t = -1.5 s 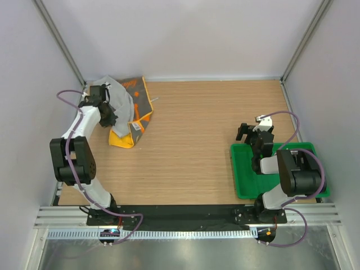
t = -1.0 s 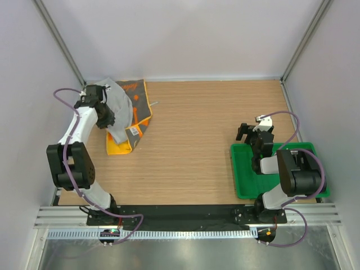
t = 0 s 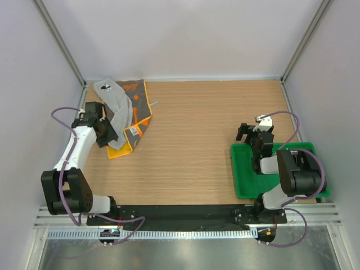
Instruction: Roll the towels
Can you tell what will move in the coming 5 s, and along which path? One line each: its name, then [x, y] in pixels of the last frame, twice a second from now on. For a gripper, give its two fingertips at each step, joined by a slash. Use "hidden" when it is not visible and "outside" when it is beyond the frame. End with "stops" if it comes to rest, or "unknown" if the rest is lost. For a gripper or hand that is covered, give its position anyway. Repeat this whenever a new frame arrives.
light gray panda towel: [117, 113] [117, 113] [117, 113] [117, 113] [117, 113] [117, 113] [116, 112] [115, 110] [126, 111] [153, 123] [157, 128]
robot's left gripper: [110, 144]/[117, 140] [102, 137]/[116, 129] [103, 151]/[118, 142] [94, 147]/[104, 136] [95, 141]/[102, 132] [104, 137]/[107, 133] [100, 130]/[100, 130] [97, 122]/[97, 122] [129, 113]/[129, 113] [183, 138]/[197, 140] [159, 125]/[179, 125]
robot's right gripper: [240, 128]/[258, 129] [240, 128]/[258, 130] [173, 93]/[191, 88] [167, 138]/[185, 133] [183, 151]/[201, 145] [188, 151]/[206, 145] [191, 152]/[210, 145] [194, 150]/[214, 144] [204, 143]/[224, 139] [228, 132]/[249, 134] [214, 132]/[234, 134]

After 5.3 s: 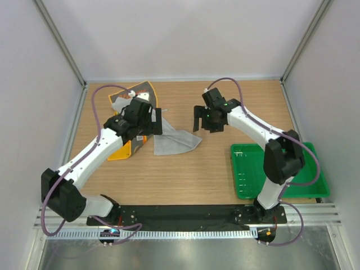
light gray panda towel: [157, 128] [159, 127] [159, 127] [159, 127] [162, 129] [180, 141] [180, 142] [180, 142] [179, 142] stops
dark gray and orange towel: [132, 119] [132, 119] [132, 119] [132, 119] [134, 121] [147, 129] stops
robot's left gripper: [140, 129]/[160, 129] [128, 134]/[148, 132] [126, 134]/[147, 131] [124, 135]/[145, 131] [119, 124]/[140, 119] [129, 119]/[146, 113] [150, 108]/[165, 104] [156, 114]/[168, 113] [158, 114]/[163, 113] [155, 114]/[161, 113] [151, 113]/[158, 112]
robot's right gripper: [195, 130]/[211, 131] [194, 137]/[203, 138] [195, 140]/[206, 141] [198, 141]/[198, 141] [200, 135]/[200, 135] [220, 150]/[220, 150] [220, 152]/[220, 152] stops

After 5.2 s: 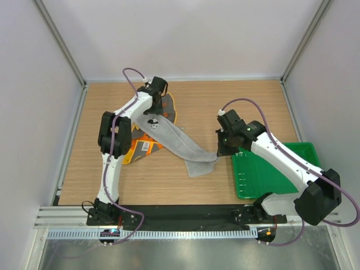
light gray panda towel: [177, 141] [177, 141] [185, 140] [178, 150] [171, 161] [170, 154] [169, 148] [167, 145] [167, 145] [166, 146] [167, 151]
dark gray and orange towel: [146, 130] [146, 130] [146, 131] [146, 130] [146, 129] [147, 126] [148, 123] stops
robot's left gripper: [149, 114]/[157, 113] [153, 114]/[153, 114] [136, 102]/[136, 102] [101, 122]/[101, 122] [113, 144]/[113, 144] [124, 132]/[124, 132] [122, 124]/[122, 124] [122, 124]/[122, 124] [121, 124]/[121, 124] [116, 123]/[116, 123] [112, 139]/[112, 139]
robot's right gripper: [219, 155]/[219, 155] [219, 155]/[219, 155] [221, 145]/[222, 145] [230, 147]/[231, 147] [224, 150]/[224, 150] [216, 126]/[216, 126] [214, 120]/[215, 120] [213, 121]/[213, 121] [215, 122]/[215, 122] [217, 120]/[217, 120] [219, 130]/[220, 130]

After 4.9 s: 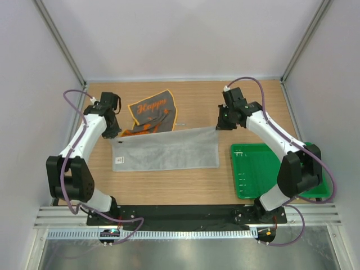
light gray panda towel: [167, 150] [166, 157] [168, 159] [167, 160] [167, 160] [167, 160] [169, 160] [169, 159] [157, 158] [149, 158] [144, 160]
robot's left gripper: [112, 137]/[112, 137] [110, 149]/[110, 149] [109, 148]/[113, 147] [100, 143]/[112, 140] [107, 145]/[123, 140] [109, 144]/[123, 139] [109, 142]/[123, 137] [113, 141]/[126, 136] [110, 142]/[124, 137] [97, 140]/[115, 130] [89, 139]/[108, 127]
robot's right gripper: [219, 128]/[219, 128] [219, 145]/[219, 145] [221, 152]/[226, 153] [218, 145]/[231, 148] [212, 142]/[224, 144] [214, 148]/[224, 149] [216, 149]/[217, 149] [216, 144]/[217, 144] [185, 135]/[186, 134] [152, 140]/[153, 140] [128, 151]/[129, 150]

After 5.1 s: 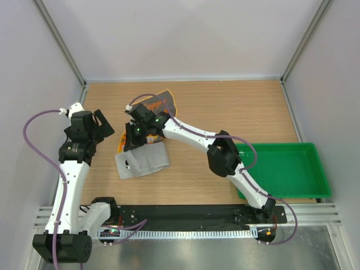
light gray panda towel: [142, 160] [141, 161] [140, 161] [144, 163] [153, 166] [163, 169] [171, 172] [175, 174] [175, 174] [175, 174] [172, 169]
dark gray and orange towel: [148, 122] [148, 122] [148, 122] [149, 123] [149, 124] [149, 126] [141, 120] [122, 109] [115, 109] stops
robot's left gripper: [89, 139]/[108, 127] [88, 139]/[107, 128] [88, 139]/[107, 128] [92, 139]/[111, 128] [106, 135]/[125, 127] [143, 138]/[161, 137] [148, 130]/[152, 130] [100, 112]/[114, 108] [131, 133]/[148, 131] [145, 160]/[160, 159] [149, 156]/[163, 156]
robot's right gripper: [125, 151]/[126, 150] [116, 153]/[131, 153] [143, 146]/[159, 143] [163, 158]/[175, 156] [178, 164]/[178, 164] [191, 171]/[191, 171] [197, 174]/[197, 174] [194, 184]/[207, 182] [194, 162]/[207, 160] [198, 171]/[207, 170] [195, 174]/[200, 173]

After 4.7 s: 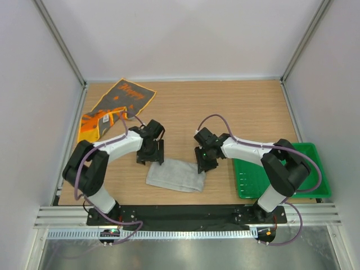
light gray panda towel: [175, 175] [169, 163] [167, 156] [166, 152] [168, 153] stops
robot's left gripper: [146, 164]/[160, 163] [151, 143]/[165, 144] [142, 133]/[156, 134] [145, 128]/[162, 130] [138, 142]/[156, 142] [137, 137]/[158, 137] [152, 149]/[171, 154] [164, 166]/[181, 176] [168, 170]/[185, 182] [175, 176]/[185, 184] [176, 174]/[184, 181]
robot's right gripper: [199, 172]/[204, 171] [184, 175]/[196, 174] [190, 178]/[200, 178] [182, 145]/[184, 145] [188, 160]/[190, 160] [197, 145]/[199, 145] [210, 144]/[227, 144] [214, 144]/[232, 145] [215, 147]/[233, 149] [217, 149]/[234, 152] [216, 151]/[234, 153]

